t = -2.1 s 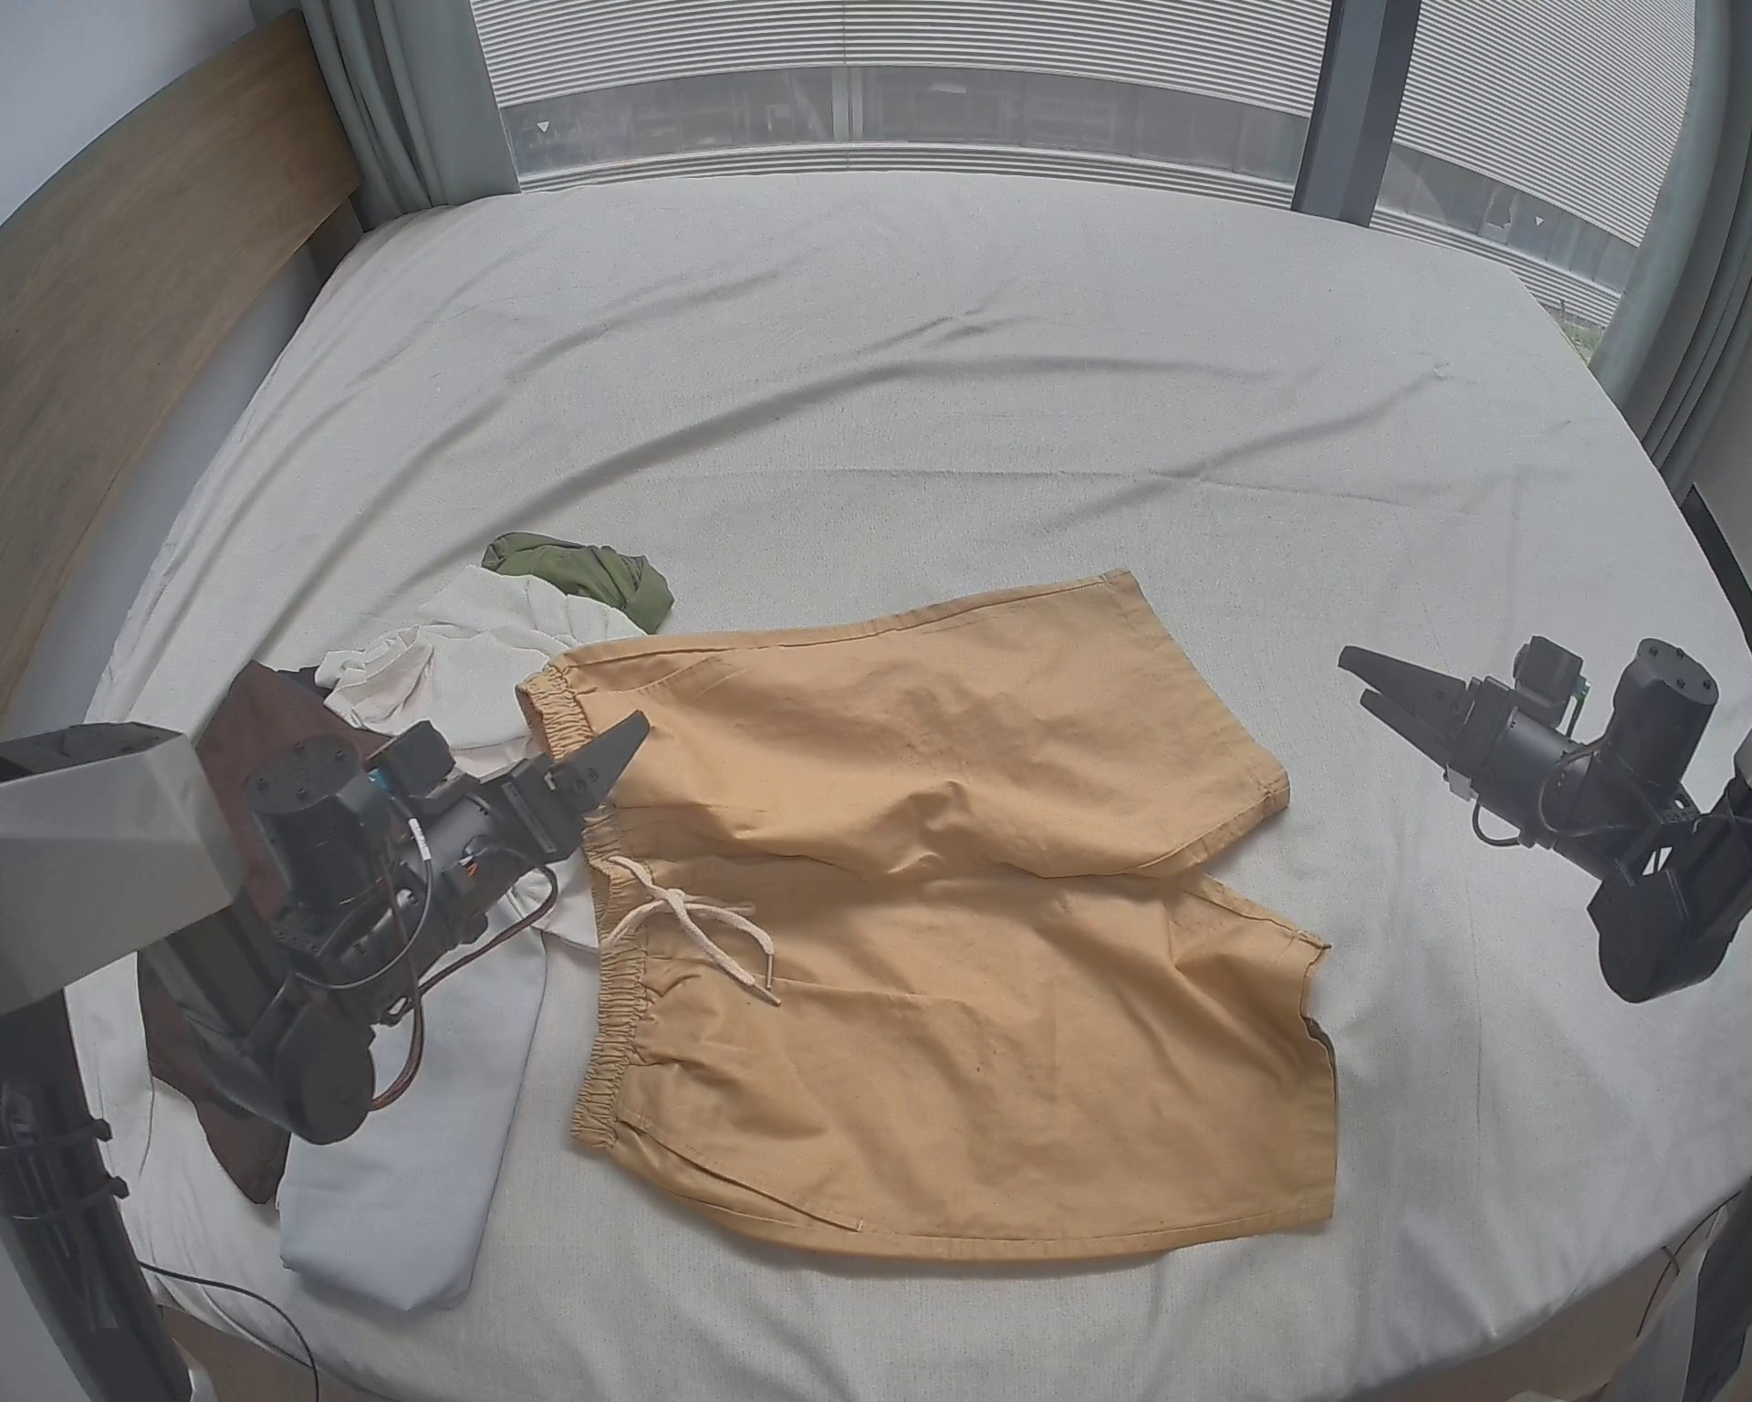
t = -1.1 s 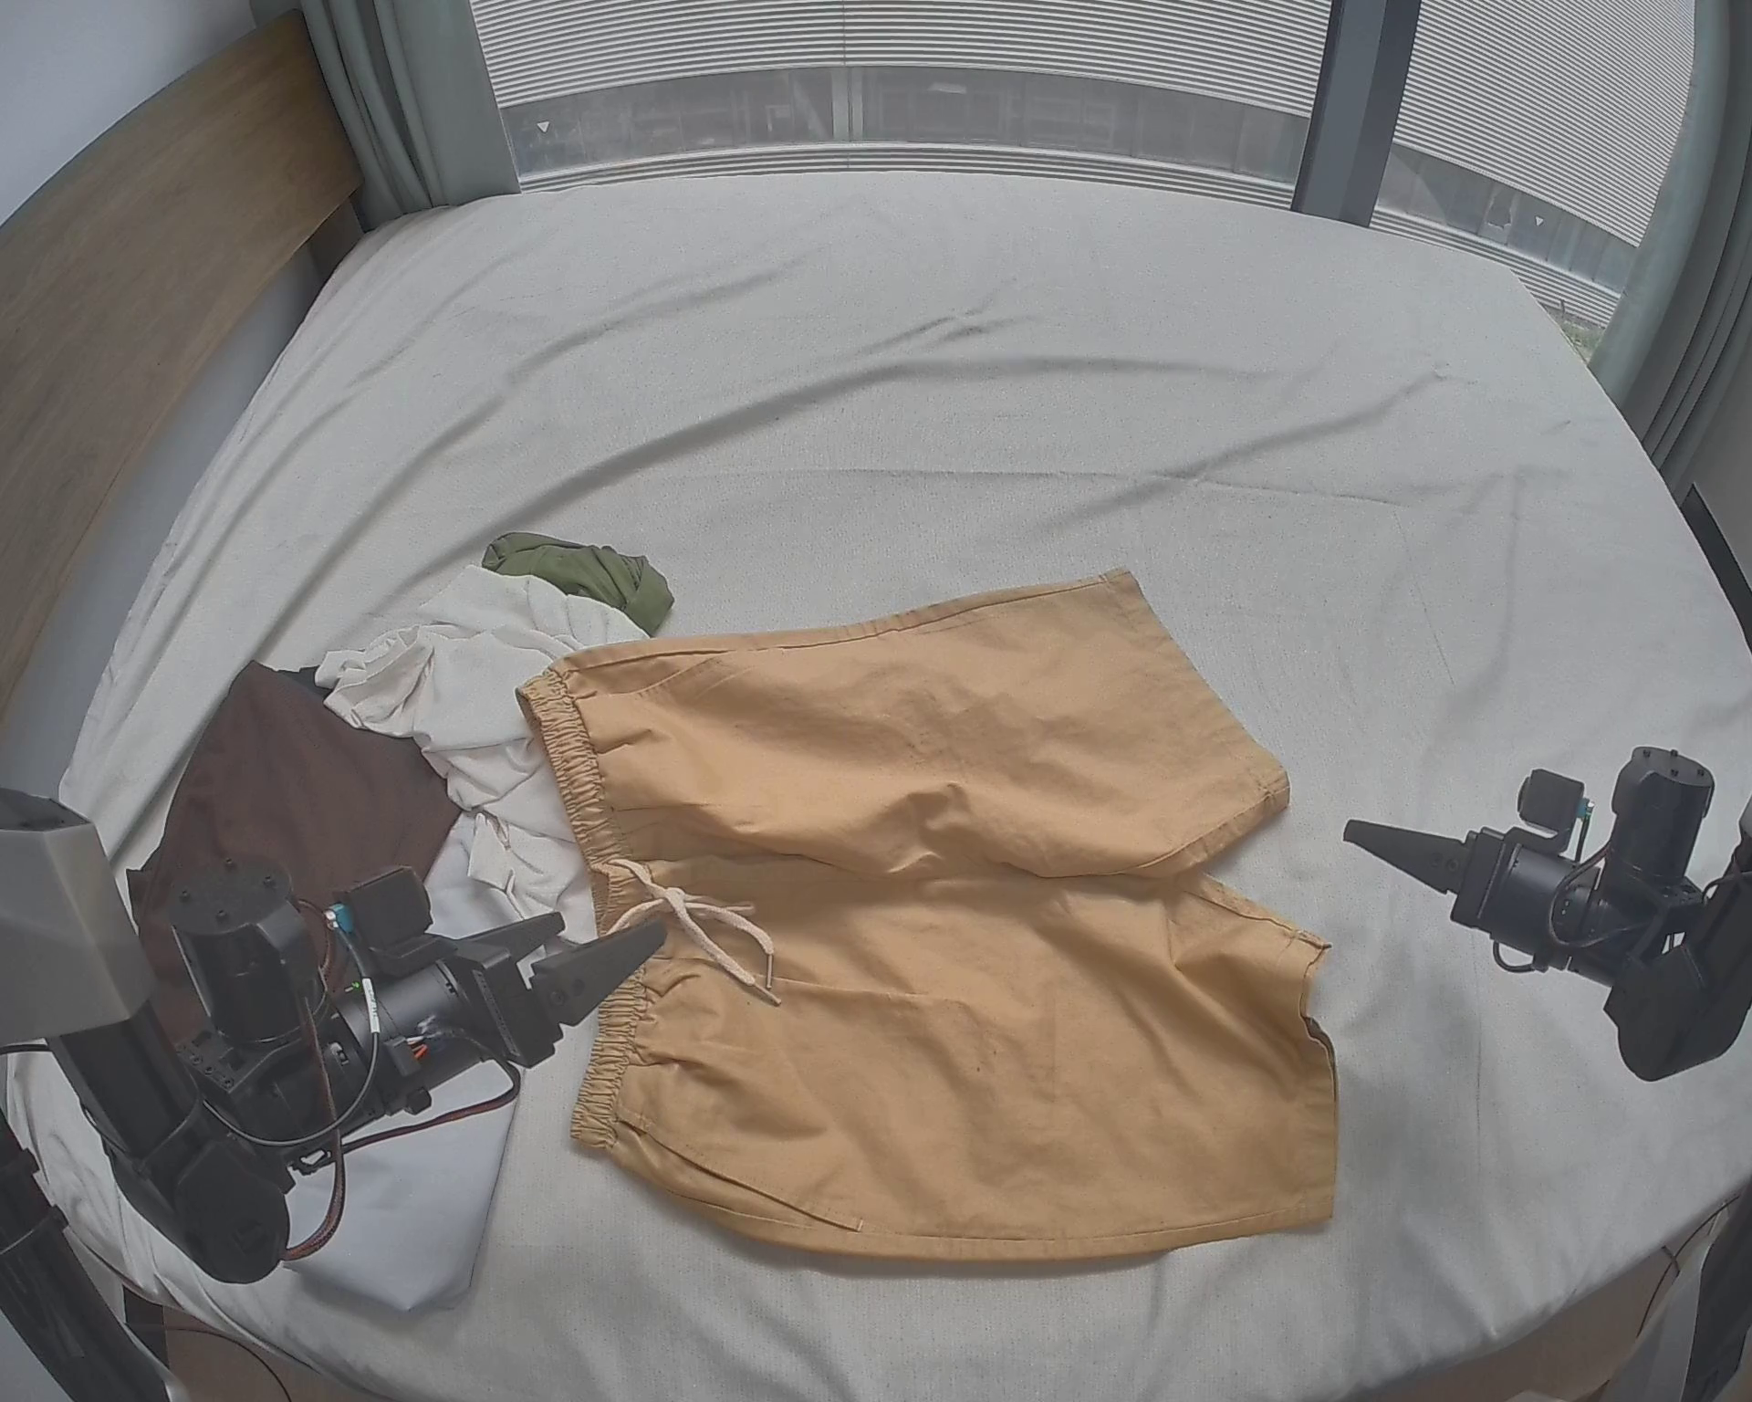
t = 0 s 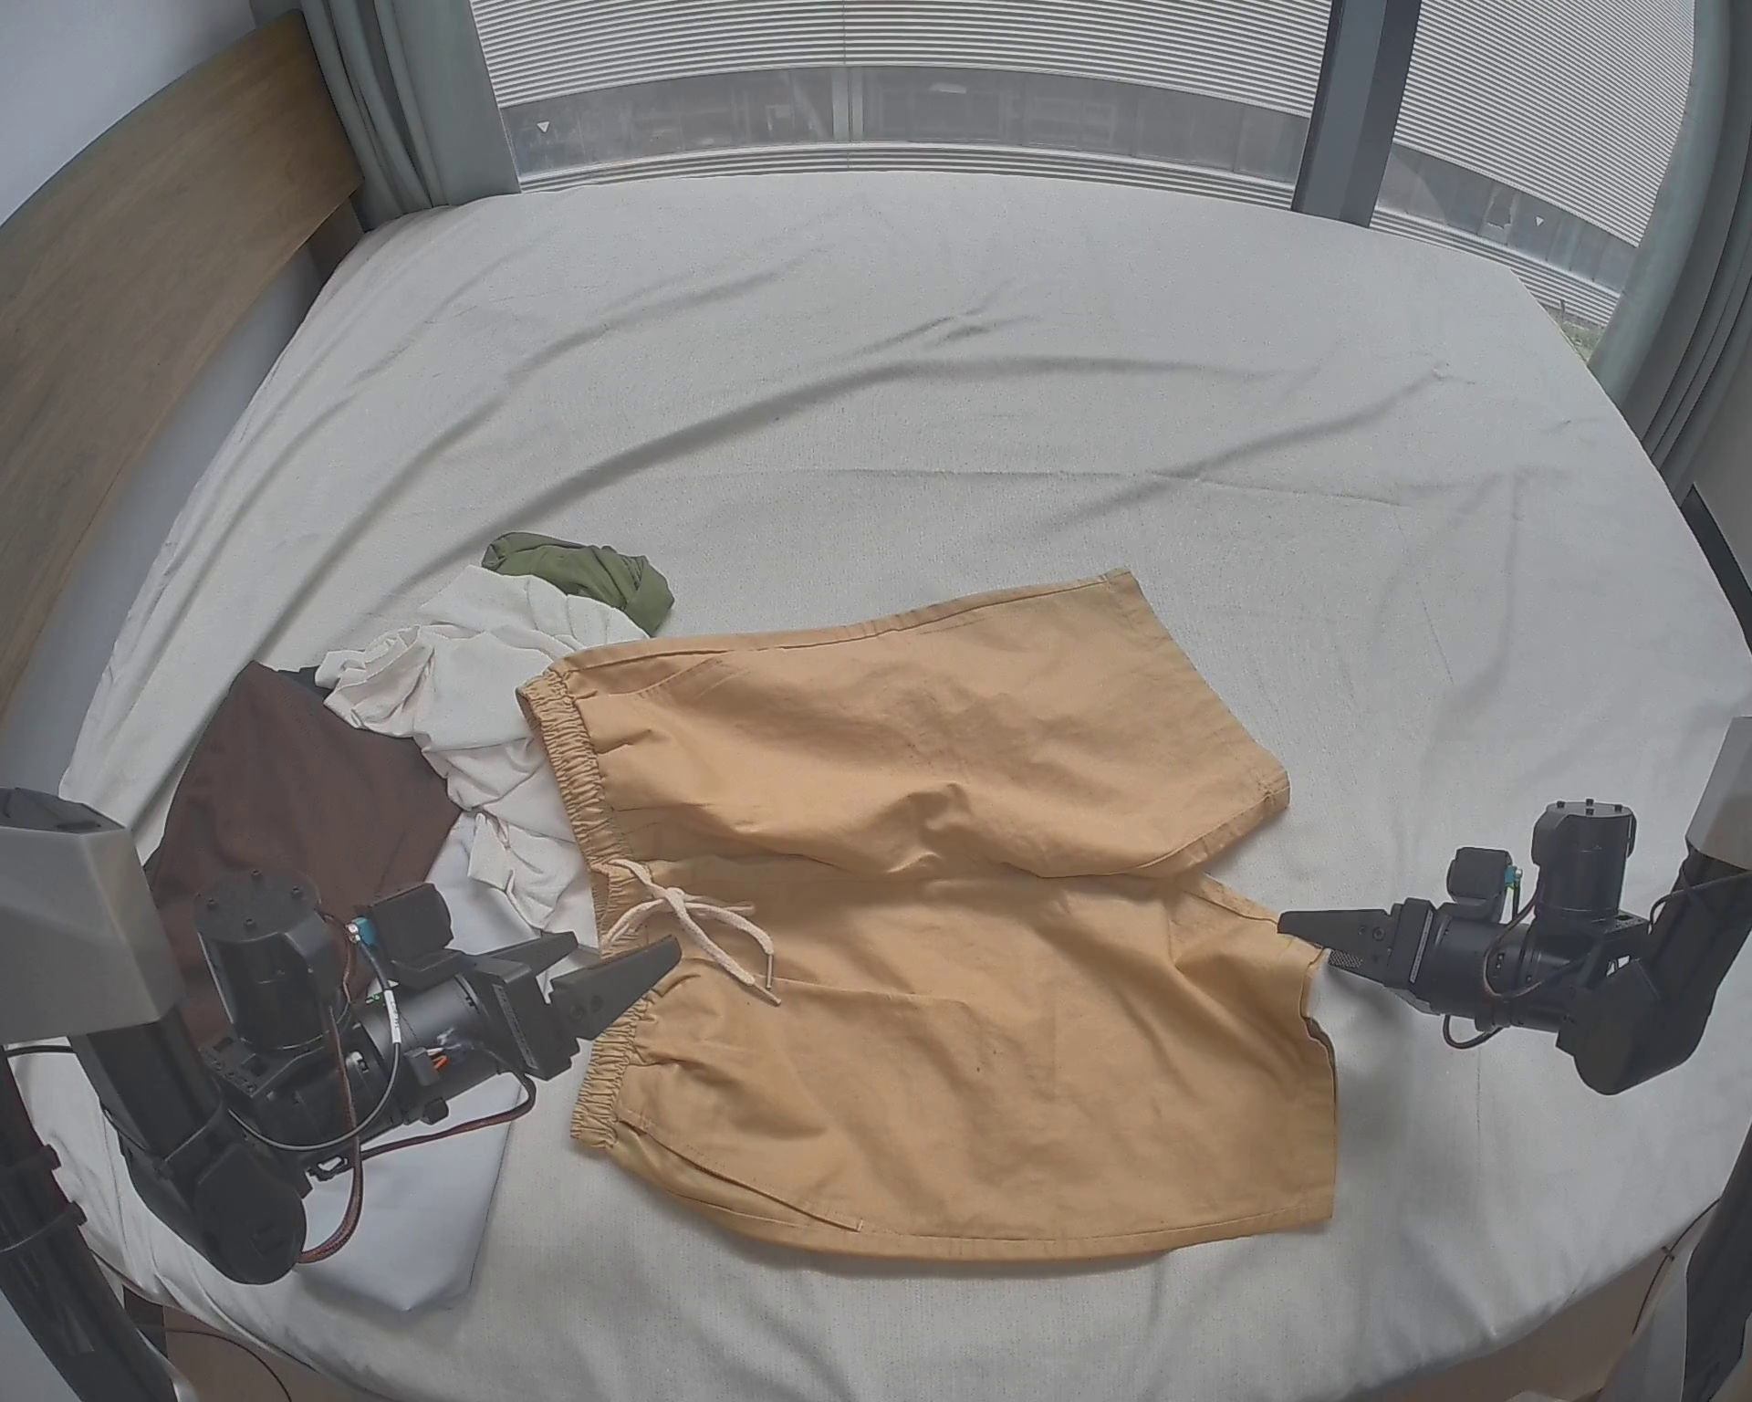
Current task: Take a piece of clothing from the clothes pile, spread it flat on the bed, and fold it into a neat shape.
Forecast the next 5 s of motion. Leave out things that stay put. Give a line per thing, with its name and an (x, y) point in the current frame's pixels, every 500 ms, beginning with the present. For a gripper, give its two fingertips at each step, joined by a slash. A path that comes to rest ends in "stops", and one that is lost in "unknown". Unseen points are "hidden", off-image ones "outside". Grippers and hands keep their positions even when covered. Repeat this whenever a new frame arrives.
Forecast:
robot's left gripper: (574, 936)/(672, 946) (576, 937)/(674, 946) (583, 942)/(682, 953) (579, 979)/(677, 990) (565, 1037)/(665, 1051) (557, 1106)/(658, 1124) (562, 1119)/(661, 1131) (579, 1119)/(661, 1127) (607, 1093)/(613, 1093) (605, 1098)/(611, 1099) (601, 1114)/(607, 1115)
robot's right gripper: (1285, 913)/(1335, 945) (1306, 915)/(1309, 917) (1317, 851)/(1319, 853) (1321, 841)/(1324, 843) (1325, 782)/(1371, 812) (1339, 749)/(1384, 776) (1339, 745)/(1383, 773) (1339, 746)/(1383, 773) (1332, 770)/(1378, 794) (1311, 951)/(1373, 943) (1323, 1040)/(1387, 1020)

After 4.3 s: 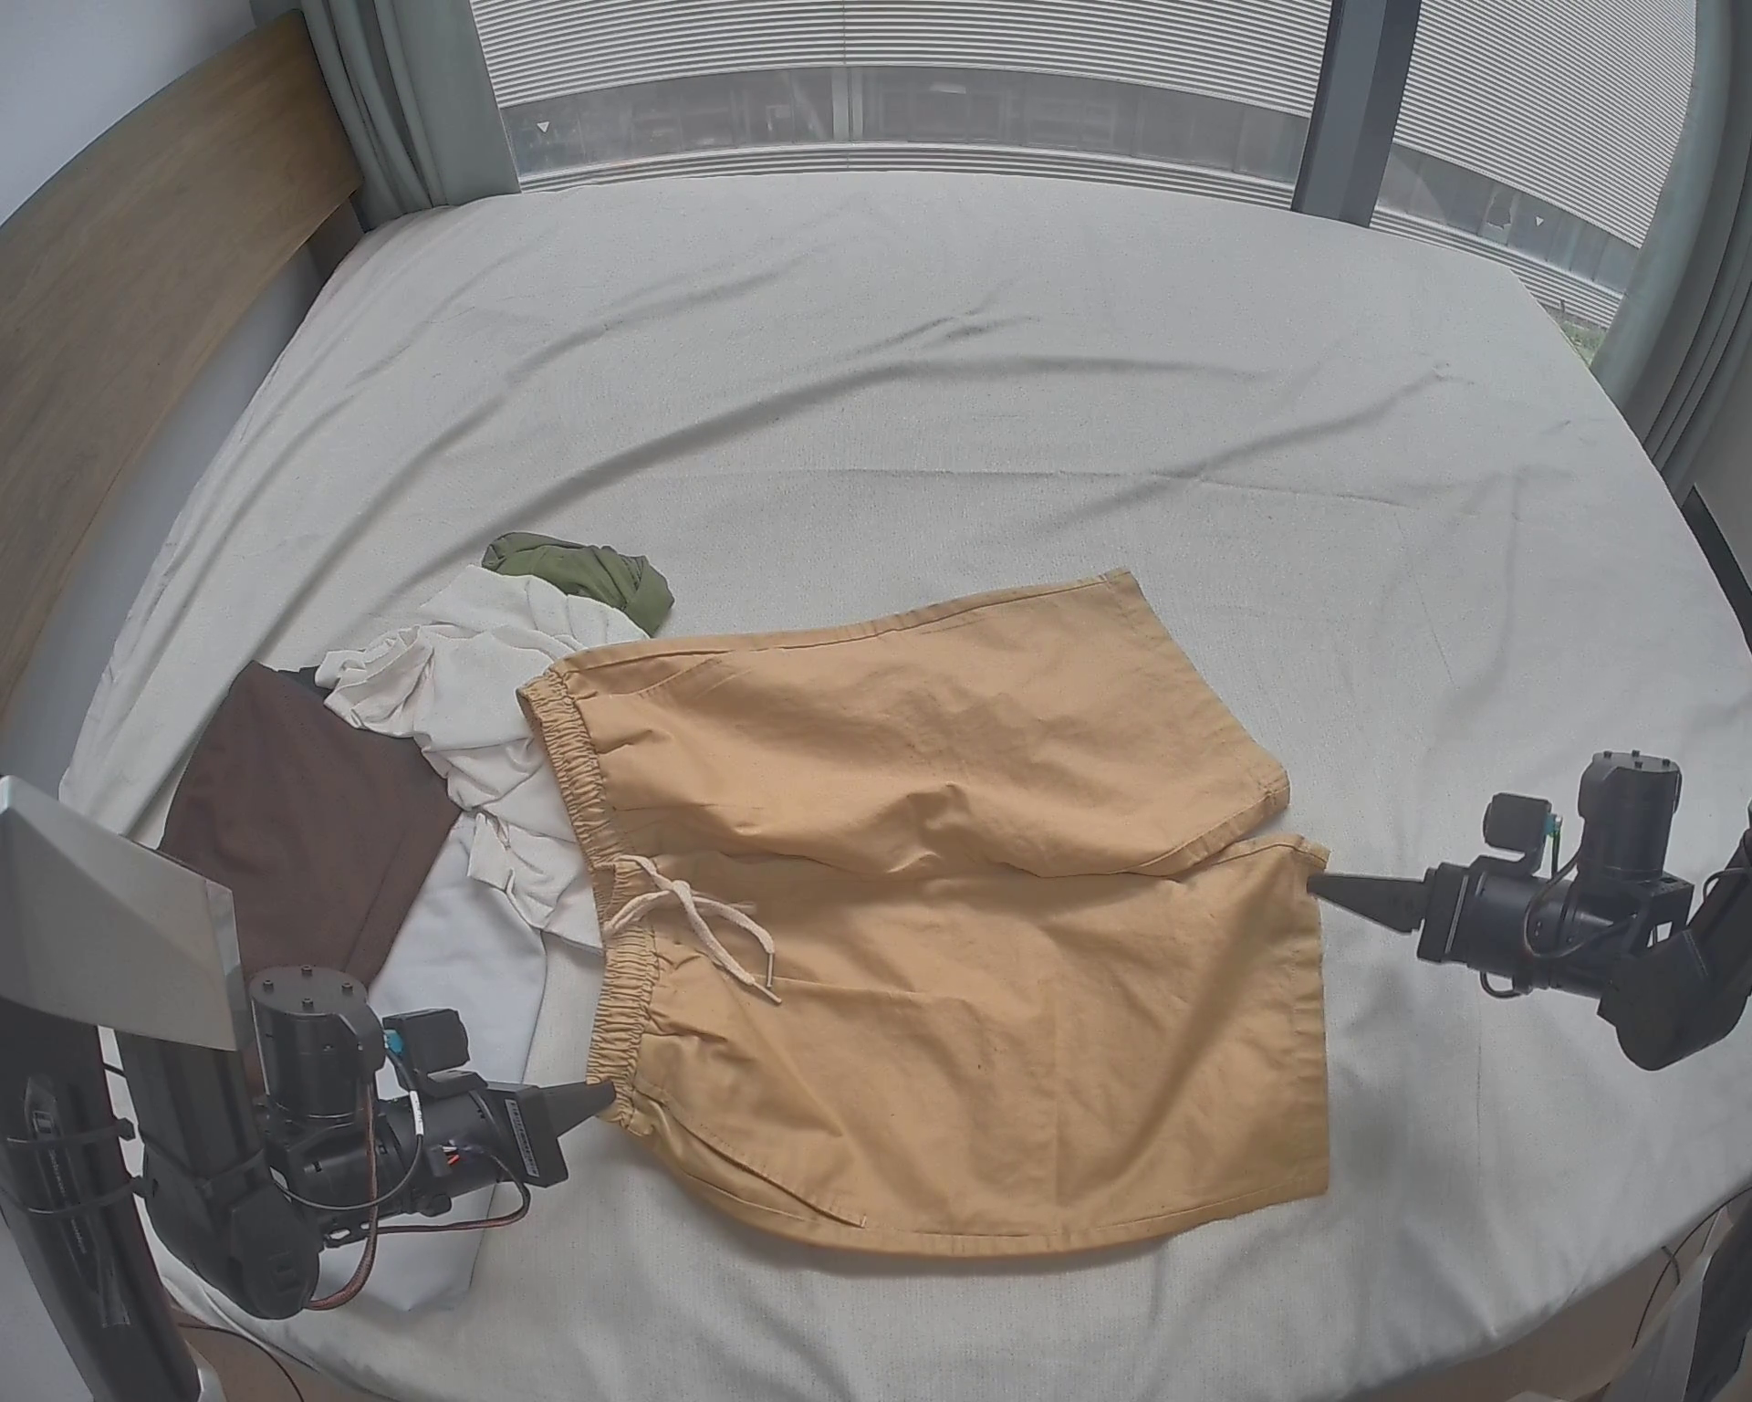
tan drawstring shorts: (945, 923) (945, 923) (945, 923) (945, 923) (945, 923) (945, 923) (946, 926) (951, 945) (956, 973) (958, 979) (955, 956)
robot's left gripper: (604, 1091)/(610, 1091) (601, 1112)/(607, 1113) (603, 1114)/(609, 1115) (604, 1115)/(611, 1115) (604, 1114)/(611, 1115) (605, 1114)/(611, 1114) (605, 1124)/(611, 1124) (604, 1175)/(610, 1176) (589, 1257)/(595, 1259) (588, 1234)/(595, 1237) (602, 1113)/(608, 1115)
robot's right gripper: (1312, 894)/(1370, 896) (1321, 1009)/(1384, 991) (1314, 1091)/(1378, 1066) (1284, 1149)/(1349, 1122) (1264, 1180)/(1329, 1152) (1275, 1174)/(1299, 1164) (1287, 1178)/(1291, 1176) (1297, 1201)/(1301, 1199) (1306, 1227)/(1309, 1224) (1311, 1229)/(1314, 1226) (1316, 1105)/(1319, 1103)

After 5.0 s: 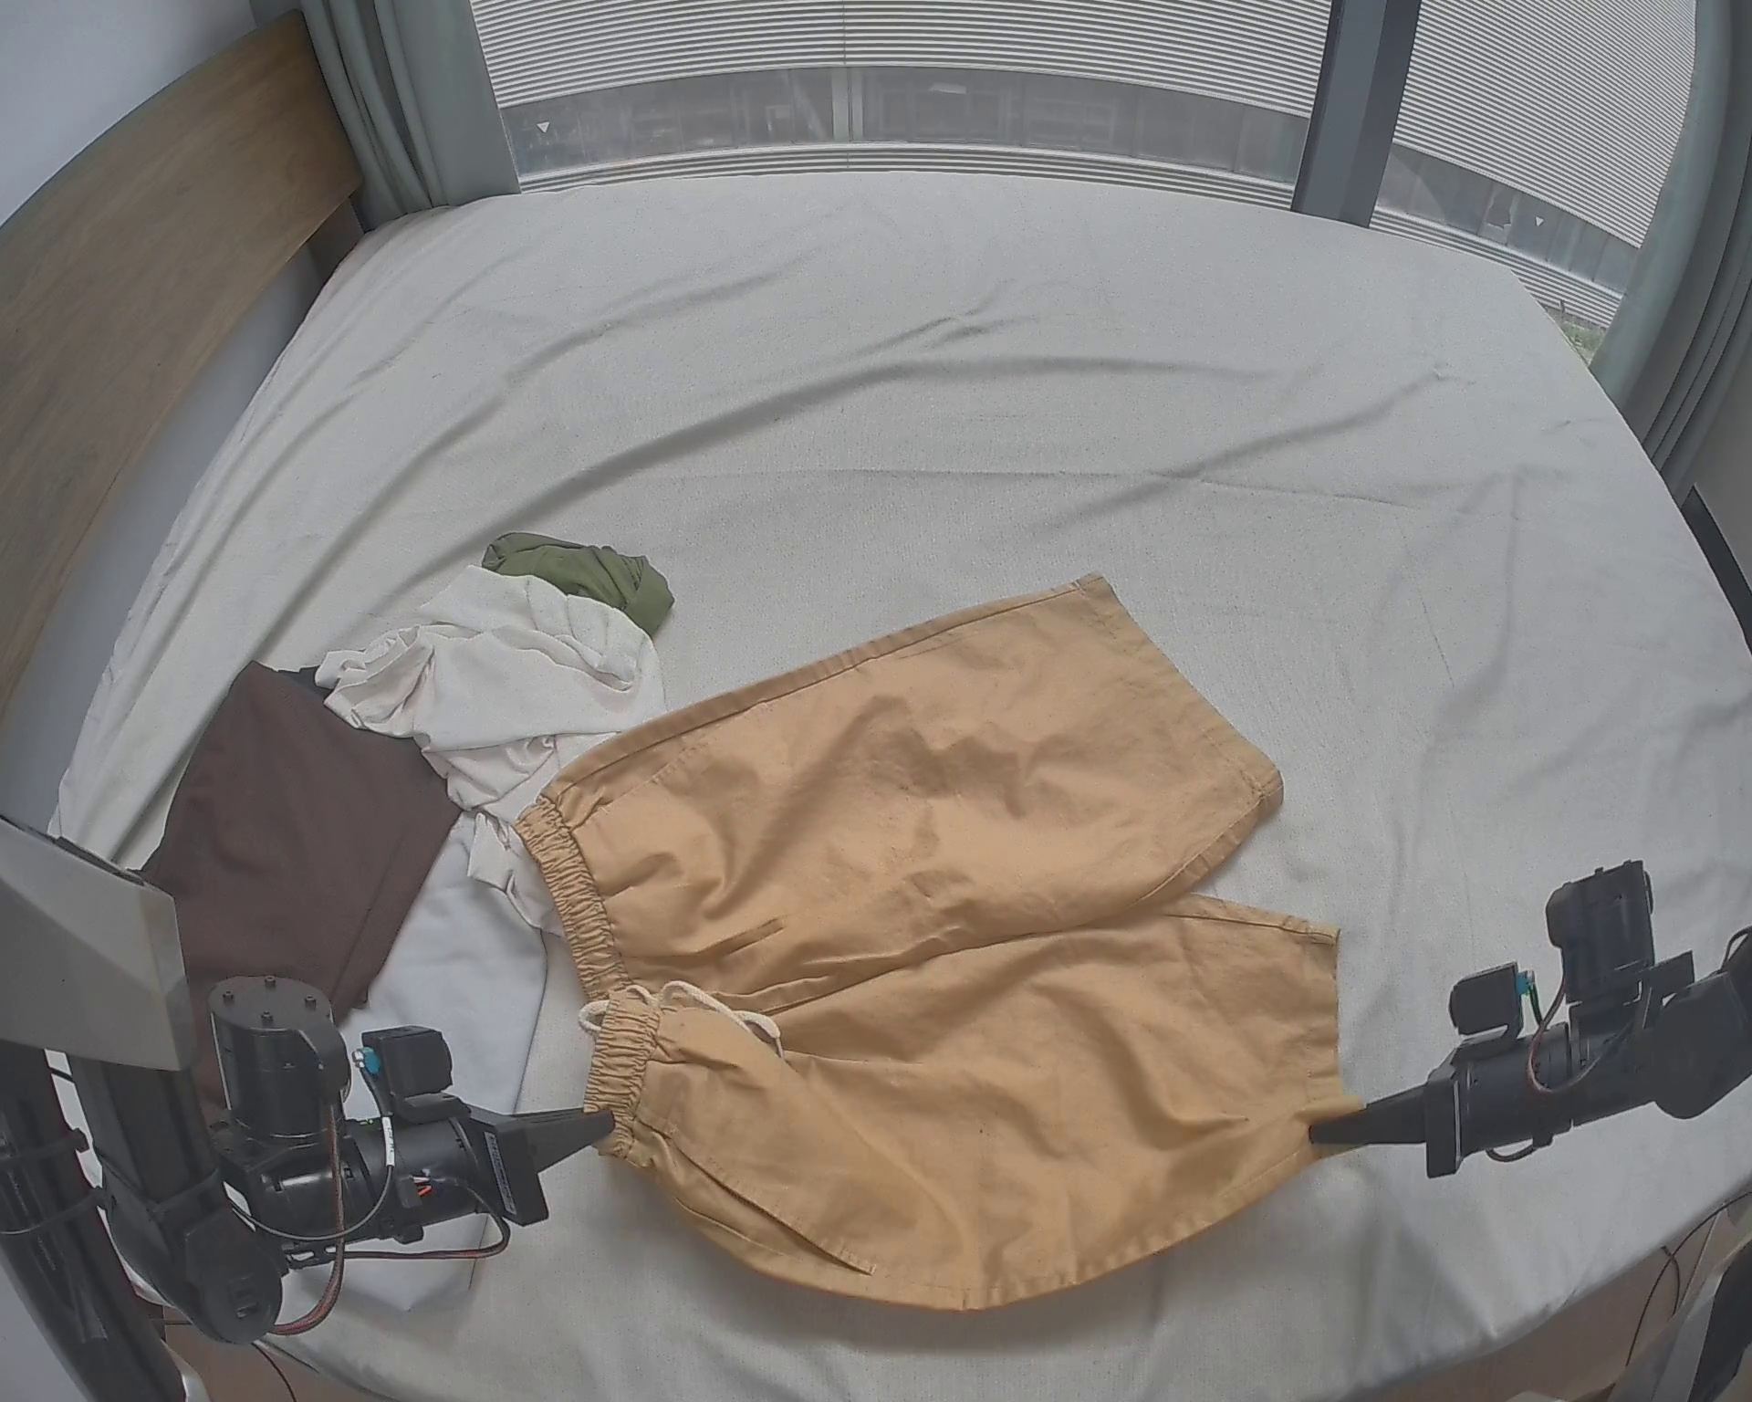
tan drawstring shorts: (955, 958) (947, 920) (945, 882) (947, 861) (950, 849) (954, 838) (957, 824) (951, 812) (944, 799) (939, 788) (934, 777)
robot's left gripper: (602, 1116)/(608, 1117) (602, 1093)/(608, 1094) (596, 1003)/(602, 1002) (582, 969)/(587, 968) (573, 943)/(579, 942) (571, 941)/(575, 940) (548, 921)/(553, 920) (537, 897)/(542, 896) (525, 872)/(530, 870) (514, 863)/(519, 862) (510, 829)/(514, 826)
robot's right gripper: (1315, 1118)/(1318, 1115) (1329, 959)/(1331, 958) (1325, 862)/(1327, 862) (1321, 796)/(1323, 796) (1322, 740)/(1324, 741) (1317, 694)/(1319, 695) (1300, 620)/(1301, 622) (1264, 567)/(1265, 569) (1218, 538)/(1220, 540) (1191, 519)/(1193, 521) (1166, 504)/(1169, 506)

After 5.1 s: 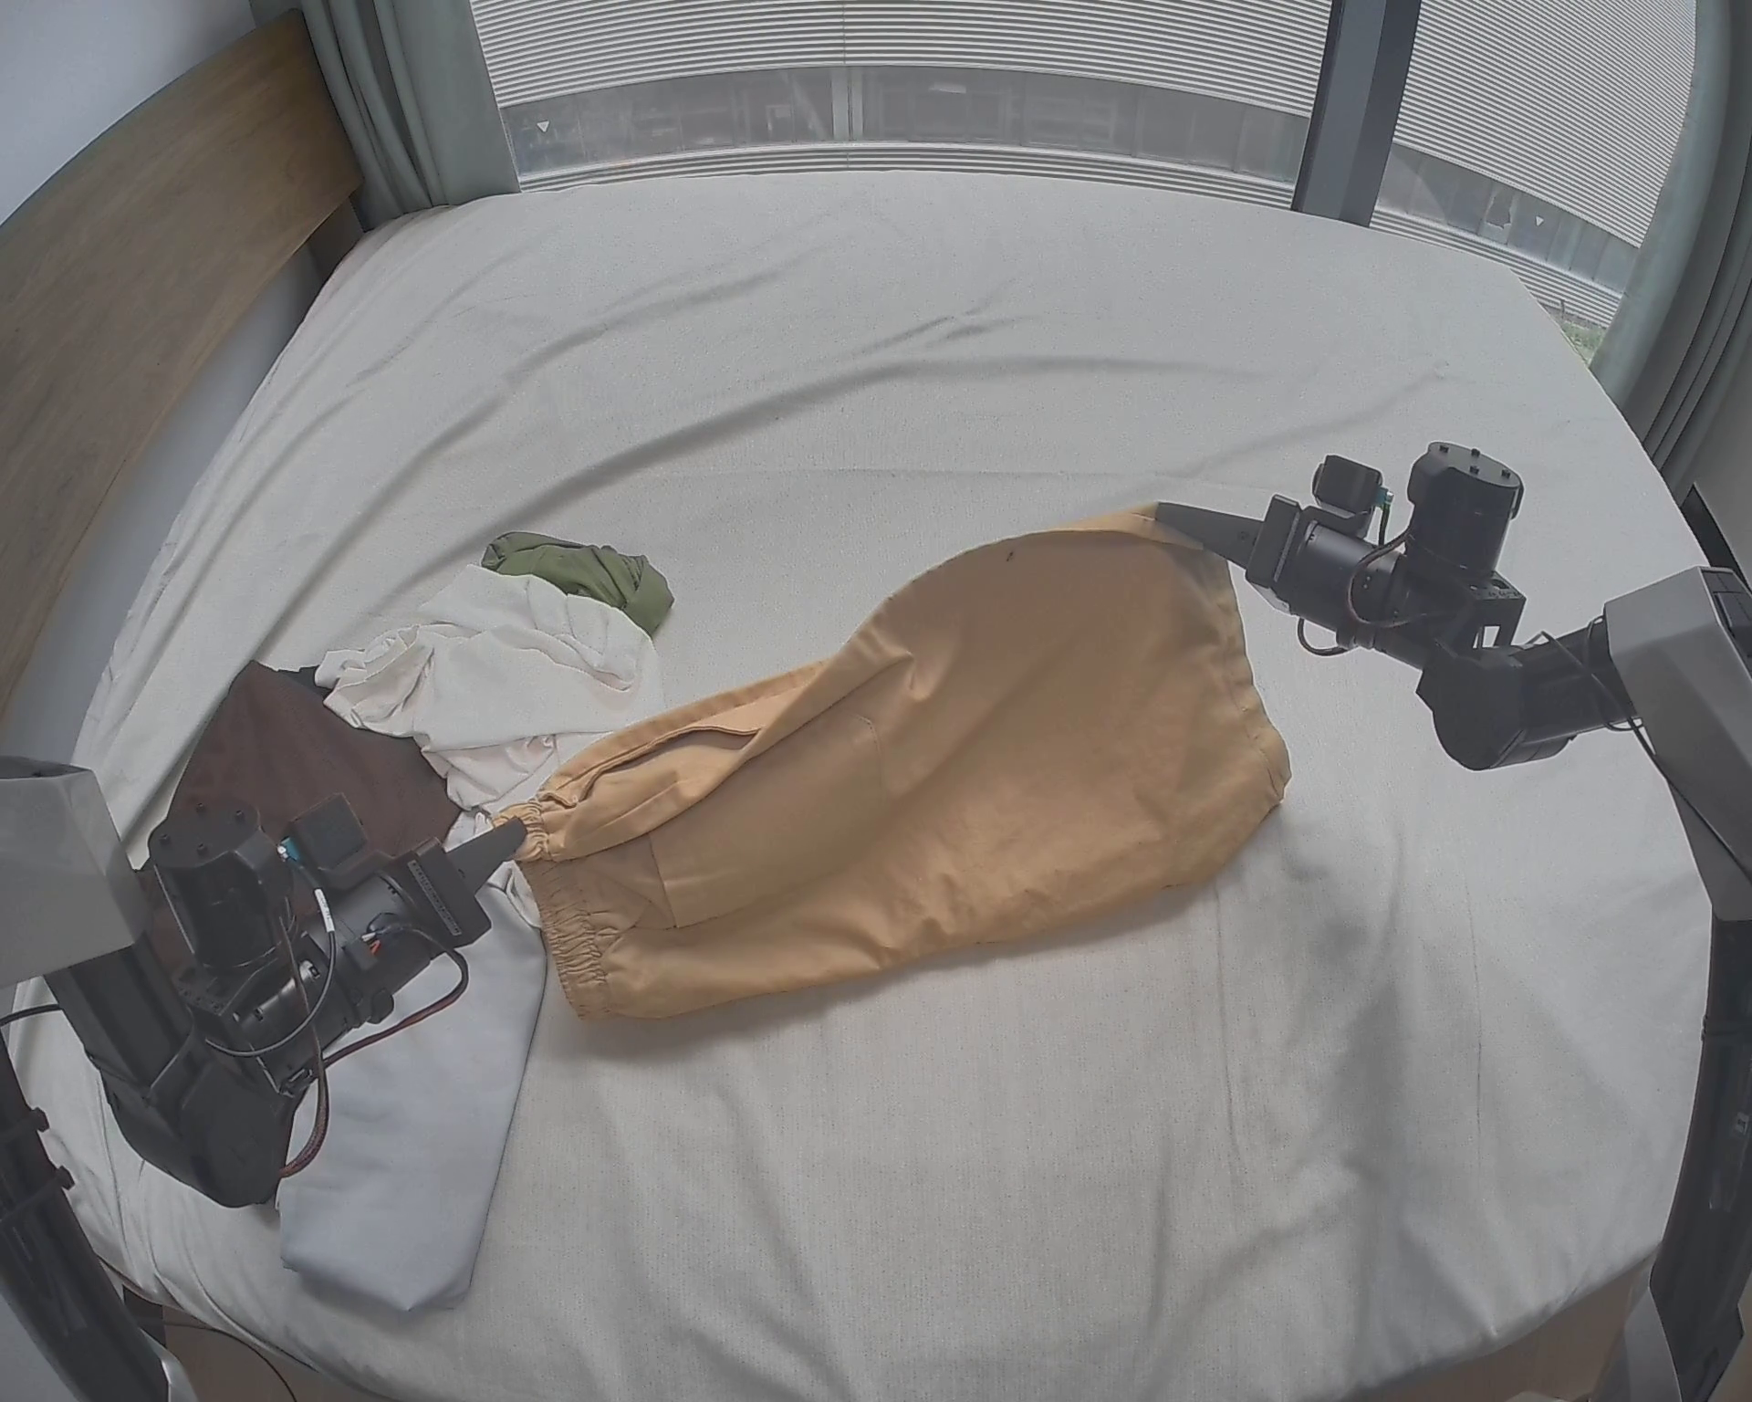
tan drawstring shorts: (933, 775) (927, 784) (921, 793) (914, 802) stops
robot's left gripper: (512, 828)/(517, 826) (521, 829)/(528, 826) (464, 799)/(540, 752) (502, 815)/(580, 775) (539, 857)/(633, 846) (546, 873)/(642, 865) stops
robot's right gripper: (1162, 504)/(1165, 506) (1152, 507)/(1155, 509) (1125, 453)/(1176, 490) (1175, 596)/(1229, 628) (1241, 720)/(1289, 744) (1249, 762)/(1299, 791) (1227, 798)/(1278, 827) (1193, 819)/(1245, 844) (1139, 777)/(1187, 811) (1148, 806)/(1155, 811) (1153, 832)/(1155, 834)

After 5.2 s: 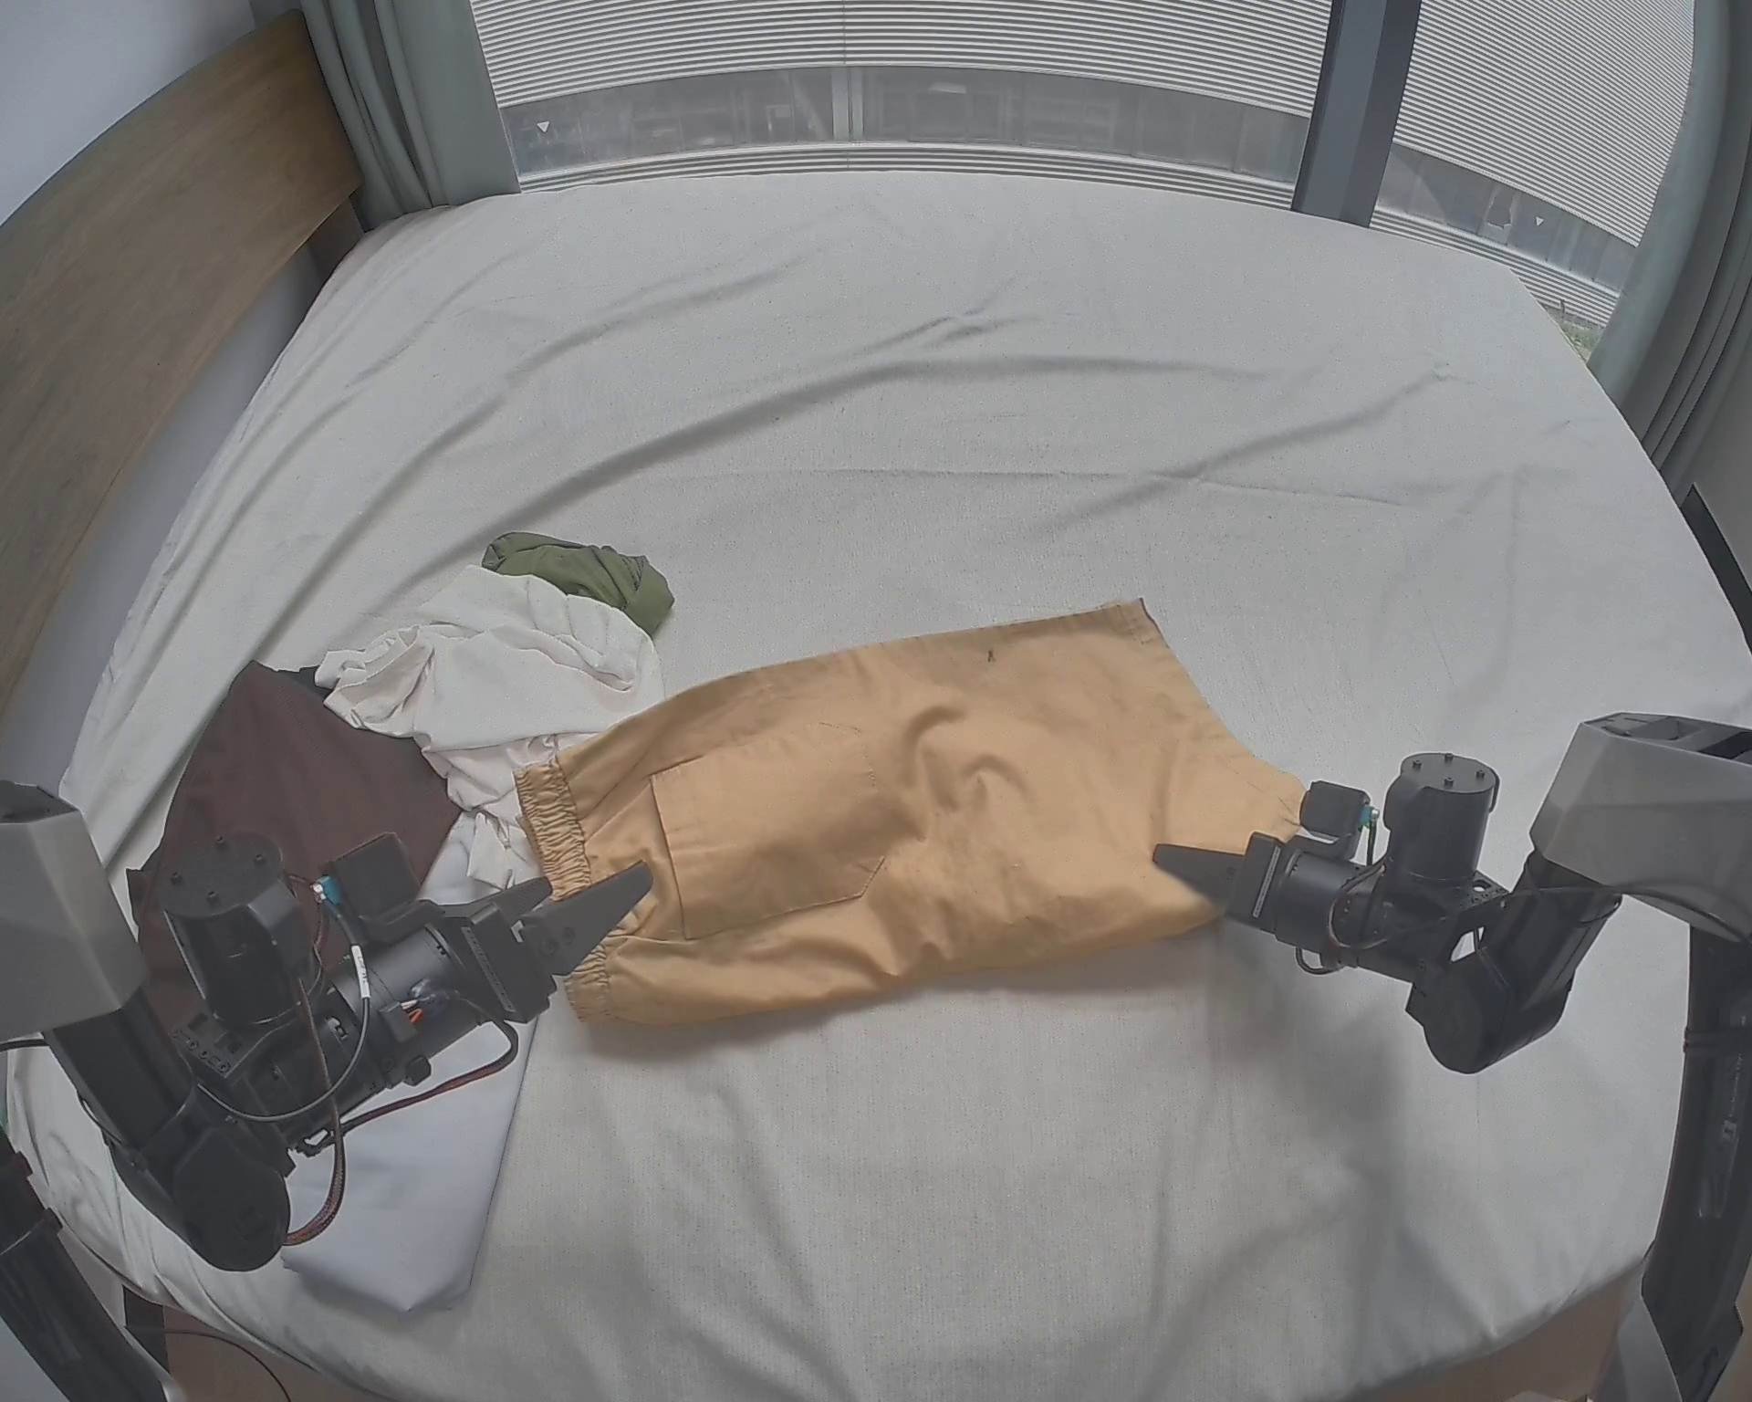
tan drawstring shorts: (925, 819) (996, 876) (1043, 915) (1062, 938) (1070, 948) stops
robot's left gripper: (546, 882)/(642, 873) (549, 888)/(645, 880) (551, 896)/(647, 889) (554, 903)/(651, 896) (553, 902)/(650, 895) (555, 902)/(651, 895) (567, 965)/(665, 962) (601, 1016)/(704, 1021) (639, 1044)/(741, 1046) (665, 1027)/(767, 1021) (723, 1007)/(822, 987)
robot's right gripper: (1164, 852)/(1166, 853) (1245, 921)/(1248, 922) (1294, 969)/(1297, 969) (1329, 998)/(1332, 998) (1319, 979)/(1384, 986) (1404, 881)/(1464, 898) (1357, 798)/(1418, 808) (1342, 797)/(1405, 804) stops

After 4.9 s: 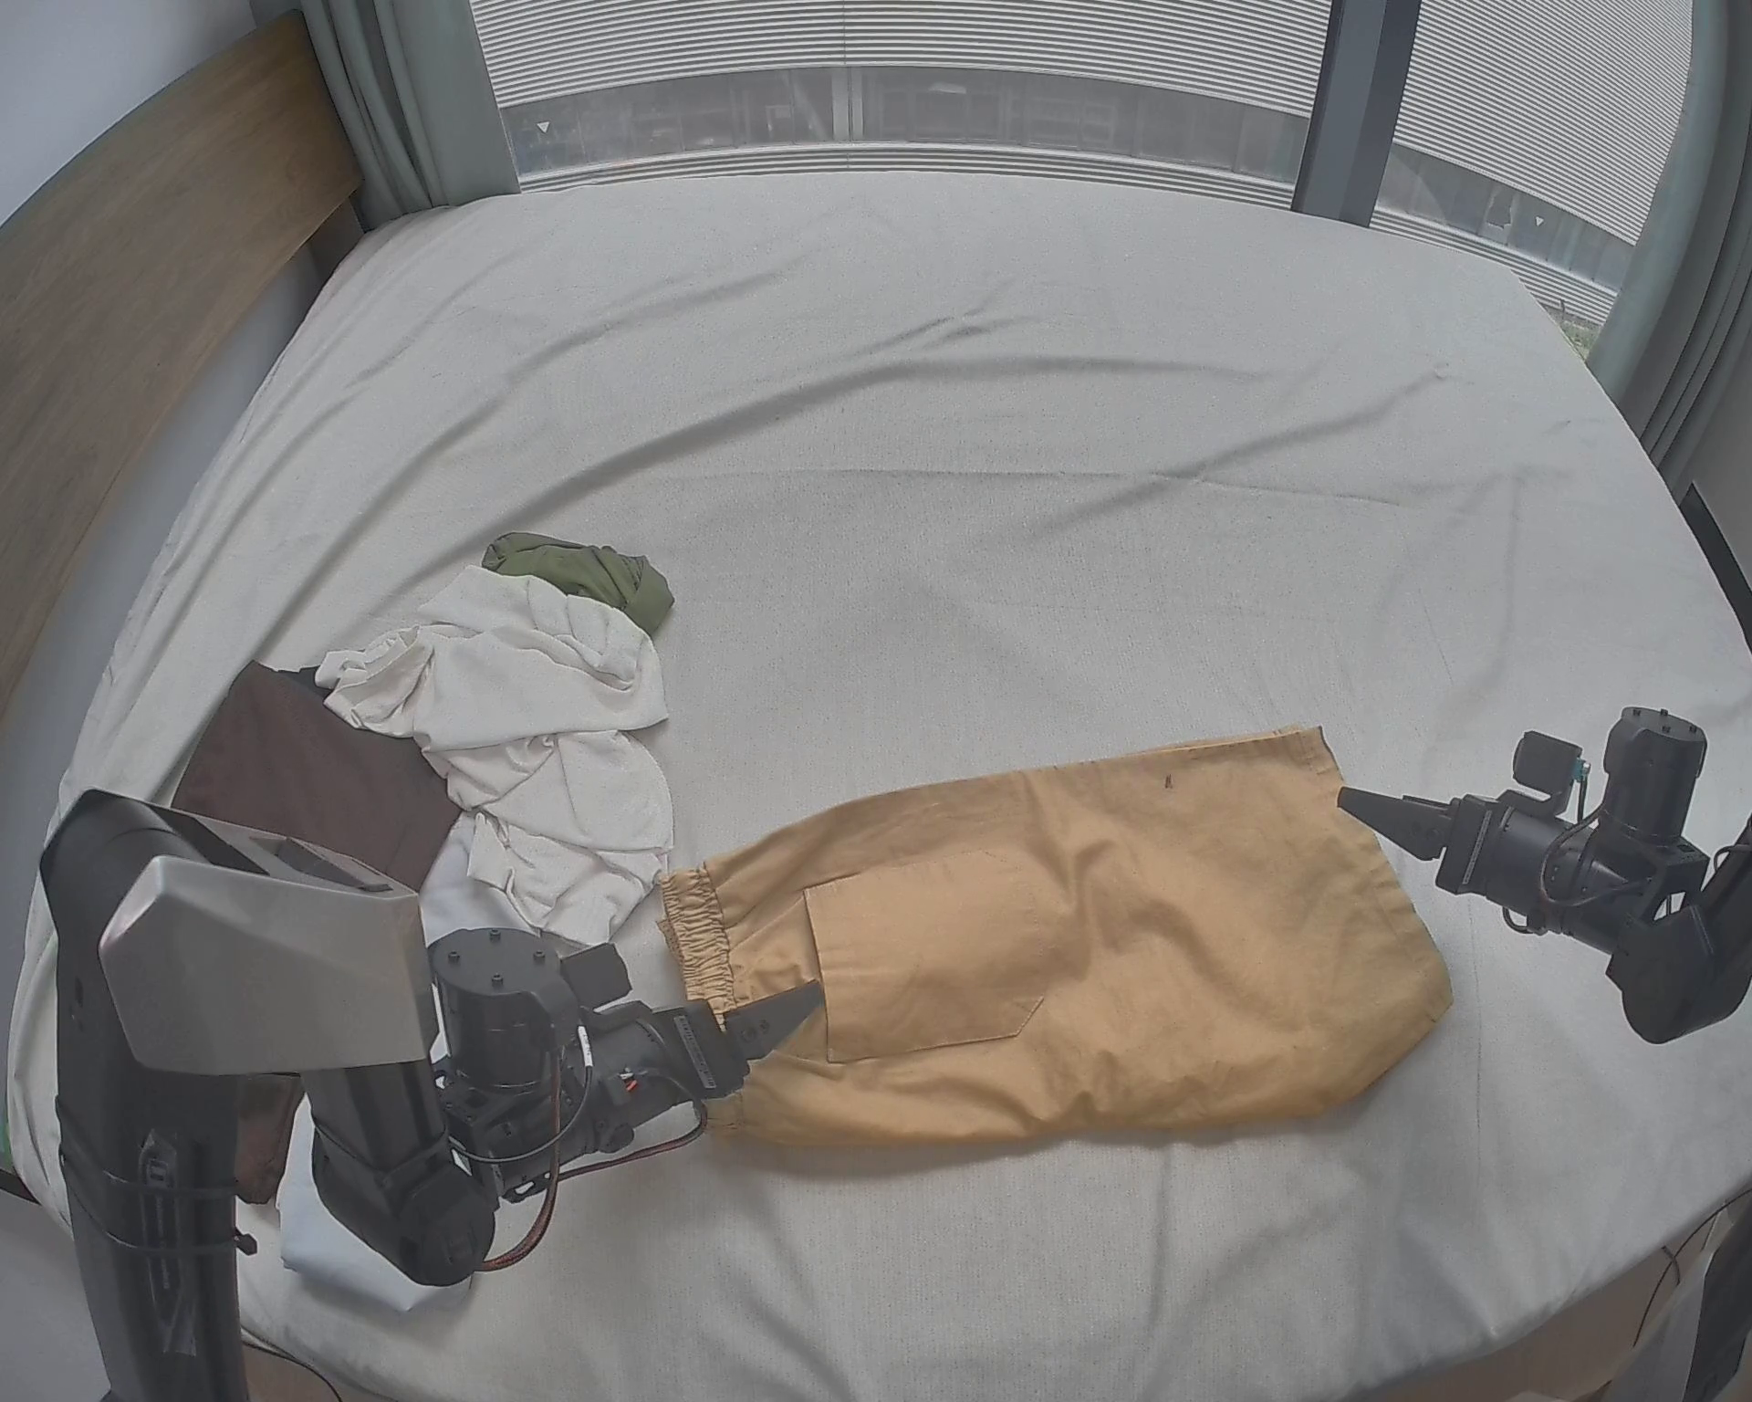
tan drawstring shorts: (1070, 950) (1070, 950) (1043, 975) (984, 998) (972, 998) (1016, 989) (1070, 980) (1095, 972) (1126, 958) (1152, 956) (1167, 965)
robot's left gripper: (719, 1009)/(818, 989) (748, 1011)/(793, 998) (720, 1053)/(734, 1048) (647, 1059)/(660, 1055) (643, 1012)/(655, 1008) (762, 957)/(776, 954) (897, 924)/(912, 921) (977, 901)/(993, 897) (1087, 864)/(1104, 861) (1185, 852)/(1202, 848) (1224, 871)/(1241, 868)
robot's right gripper: (1346, 788)/(1408, 794) (1346, 792)/(1407, 798) (1344, 798)/(1406, 804) (1337, 808)/(1399, 813) (1328, 817)/(1391, 820) (1325, 819)/(1388, 822) (1328, 810)/(1390, 812) (1330, 804)/(1392, 806) (1339, 783)/(1400, 787) (1346, 764)/(1405, 772) (1347, 759)/(1406, 768)

